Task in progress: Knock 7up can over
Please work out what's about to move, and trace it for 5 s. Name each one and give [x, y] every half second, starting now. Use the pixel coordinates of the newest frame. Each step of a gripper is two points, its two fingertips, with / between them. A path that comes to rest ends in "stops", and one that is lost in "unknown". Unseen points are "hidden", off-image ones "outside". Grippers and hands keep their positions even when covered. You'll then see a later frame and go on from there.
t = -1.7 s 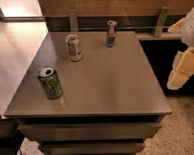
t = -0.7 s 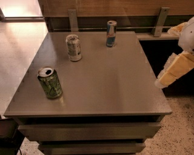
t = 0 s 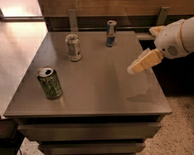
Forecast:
robot gripper with yellow fingers: [130, 71]/[151, 30] [119, 62]/[141, 27] [109, 53]/[132, 23] [100, 48]/[125, 22] [95, 50]/[120, 24] [88, 50]/[113, 27] [81, 49]/[106, 27] [75, 47]/[99, 26] [70, 49]/[93, 29] [67, 51]/[89, 31] [66, 53]/[87, 34]

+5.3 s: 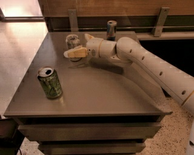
white 7up can: [74, 48] [74, 48] [74, 47] [73, 47] [73, 47] [75, 45] [80, 43] [83, 41] [85, 41] [86, 46] [86, 51]
robot gripper with yellow fingers: [65, 54]/[86, 35] [65, 51]/[81, 37] [67, 47]/[77, 39] [66, 47]/[76, 40] [66, 46]/[76, 39] [68, 45]/[78, 37] [73, 42]/[82, 35] [75, 42]/[83, 34] [76, 43]/[84, 35] [76, 48]/[84, 39] [77, 53]/[84, 44]

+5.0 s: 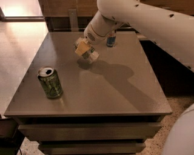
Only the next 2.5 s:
white 7up can: [86, 51] [86, 54] [83, 56] [81, 56] stops
robot gripper with yellow fingers: [77, 53]/[84, 44] [77, 57]/[83, 48] [74, 61]/[81, 51] [72, 61]/[79, 51] stops

